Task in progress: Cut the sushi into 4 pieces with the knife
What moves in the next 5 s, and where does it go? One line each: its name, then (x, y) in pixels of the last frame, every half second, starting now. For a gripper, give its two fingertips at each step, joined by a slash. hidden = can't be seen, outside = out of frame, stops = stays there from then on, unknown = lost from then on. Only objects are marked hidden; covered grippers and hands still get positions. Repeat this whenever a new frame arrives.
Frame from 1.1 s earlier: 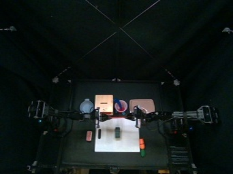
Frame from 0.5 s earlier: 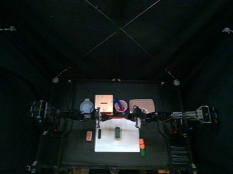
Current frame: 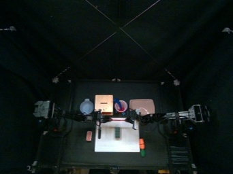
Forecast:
red knife: (118, 120) (118, 124) (118, 126) (118, 128) (118, 128) (118, 129) (118, 128) (118, 127) (118, 126) (118, 129) (118, 133)
green sushi piece: (118, 129) (118, 129) (118, 129) (118, 129) (118, 129) (118, 129) (117, 127) (117, 125) stops
left gripper: (112, 120)/(112, 121) (112, 123)/(112, 124) (112, 125)/(112, 127) (112, 128)/(112, 129) (113, 128)/(113, 129) (114, 128)/(114, 129) (114, 127)/(114, 128) (114, 126)/(114, 127) (114, 125)/(114, 126) (113, 129)/(113, 130) (113, 132)/(113, 133)
right gripper: (124, 120)/(124, 121) (124, 123)/(124, 124) (124, 125)/(124, 127) (124, 128)/(124, 129) (124, 128)/(124, 129) (124, 128)/(124, 129) (124, 127)/(124, 128) (124, 126)/(124, 127) (124, 125)/(124, 126) (124, 129)/(124, 130) (125, 132)/(125, 133)

